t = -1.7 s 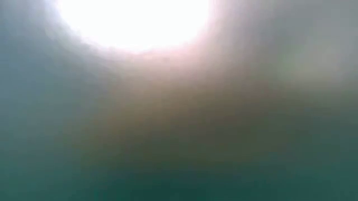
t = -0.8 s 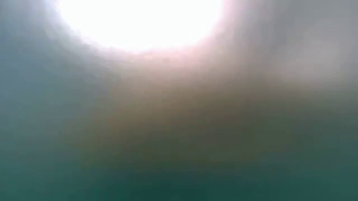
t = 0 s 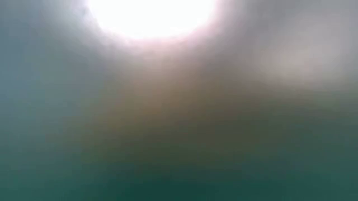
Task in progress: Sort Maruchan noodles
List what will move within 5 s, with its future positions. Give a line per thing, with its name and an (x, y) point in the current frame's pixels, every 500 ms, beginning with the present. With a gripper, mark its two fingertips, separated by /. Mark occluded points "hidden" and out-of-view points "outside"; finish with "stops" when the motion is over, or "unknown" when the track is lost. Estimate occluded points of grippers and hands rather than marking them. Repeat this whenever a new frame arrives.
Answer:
robot's left gripper: (146, 65)/(146, 59) (167, 54)/(167, 51) (189, 59)/(193, 63) (201, 67)/(206, 72) (203, 69)/(205, 71) (157, 64)/(158, 63) outside outside outside (61, 32)/(65, 23) (63, 30)/(66, 21)
robot's right gripper: (205, 43)/(205, 43) (205, 40)/(205, 41) (205, 41)/(205, 42) (206, 42)/(205, 42) (210, 37)/(209, 41) (236, 45)/(235, 52) (248, 68)/(248, 73) (248, 67)/(248, 73) (263, 74)/(265, 79) (281, 94)/(284, 96) (293, 104)/(296, 106)

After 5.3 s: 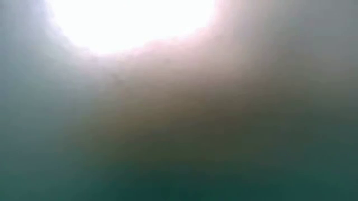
robot's left gripper: (63, 30)/(66, 21) (63, 30)/(66, 21) (65, 28)/(67, 20) (72, 24)/(75, 15) (84, 33)/(90, 27) (122, 64)/(130, 63) (163, 82)/(169, 73) (168, 102)/(176, 93) (179, 115)/(187, 105) (195, 122)/(203, 111) (205, 116)/(210, 107)
robot's right gripper: (272, 99)/(276, 103) (295, 95)/(297, 99) (303, 120)/(303, 120) (213, 104)/(215, 104) (215, 91)/(217, 92) (223, 119)/(225, 119) (234, 130)/(236, 129) (218, 122)/(220, 121) (217, 121)/(218, 120) (216, 120)/(217, 119) (214, 118)/(215, 116)

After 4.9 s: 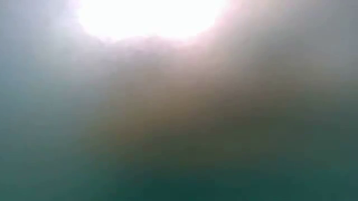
robot's left gripper: (205, 117)/(211, 105) (204, 108)/(204, 107) (169, 65)/(169, 64) outside outside outside outside (12, 8)/outside (62, 34)/(65, 30) (89, 60)/(93, 57) (109, 74)/(112, 71)
robot's right gripper: (215, 119)/(216, 116) (219, 110)/(219, 109) (231, 96)/(231, 98) (235, 116)/(235, 116) (234, 114)/(234, 114) (233, 114)/(234, 115) (234, 114)/(234, 115) (234, 114)/(235, 115) (263, 103)/(262, 103) (299, 105)/(299, 101) (295, 97)/(296, 93)

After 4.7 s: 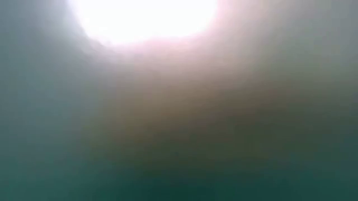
robot's left gripper: (98, 62)/(101, 59) (111, 77)/(114, 76) (118, 84)/(122, 82) (122, 81)/(126, 79) (123, 81)/(127, 78) (125, 79)/(128, 77) (124, 79)/(128, 77) (127, 77)/(131, 74) (132, 71)/(136, 68) stops
robot's right gripper: (308, 104)/(308, 100) (311, 97)/(312, 94) (347, 91)/(349, 89) (353, 99)/(352, 98) (328, 124)/(326, 123) (247, 108)/(247, 111) (254, 77)/(253, 82) (277, 108)/(275, 107) (217, 91)/(216, 95) (248, 94)/(246, 98) (258, 118)/(256, 121)

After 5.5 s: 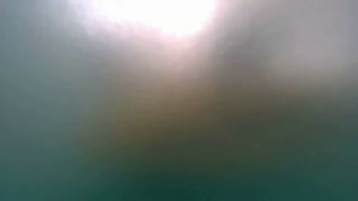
robot's left gripper: (134, 70)/(137, 66) (137, 72)/(140, 69) (139, 71)/(143, 67) (140, 70)/(143, 66) (140, 71)/(143, 66) (140, 70)/(143, 66) (141, 71)/(143, 67) (141, 71)/(144, 67) (141, 71)/(144, 68) (141, 71)/(144, 67) (139, 59)/(141, 55)
robot's right gripper: (206, 90)/(204, 94) (205, 90)/(203, 94) (214, 109)/(213, 112) (186, 73)/(184, 80) (230, 111)/(228, 114) (216, 108)/(215, 106) (213, 96)/(210, 94) (206, 112)/(202, 104) (200, 118)/(199, 111) (198, 96)/(198, 96) (200, 21)/(199, 22)

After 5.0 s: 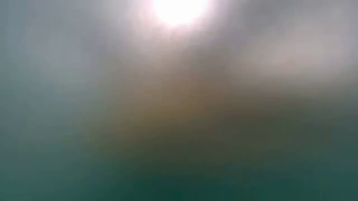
robot's left gripper: (139, 59)/(141, 55) (138, 57)/(141, 53) (137, 45)/(139, 40) (119, 12)/(119, 6) (101, 21)/(102, 16) (100, 55)/(101, 50) (100, 66)/(101, 62) (100, 67)/(101, 63) (99, 66)/(101, 62) (98, 57)/(99, 52) (95, 57)/(95, 52)
robot's right gripper: (200, 21)/(199, 22) outside outside outside (258, 21)/(251, 31) (264, 41)/(256, 52) (266, 49)/(259, 60) (267, 64)/(262, 74) (267, 64)/(262, 74) (269, 44)/(264, 58) (275, 17)/(268, 35)

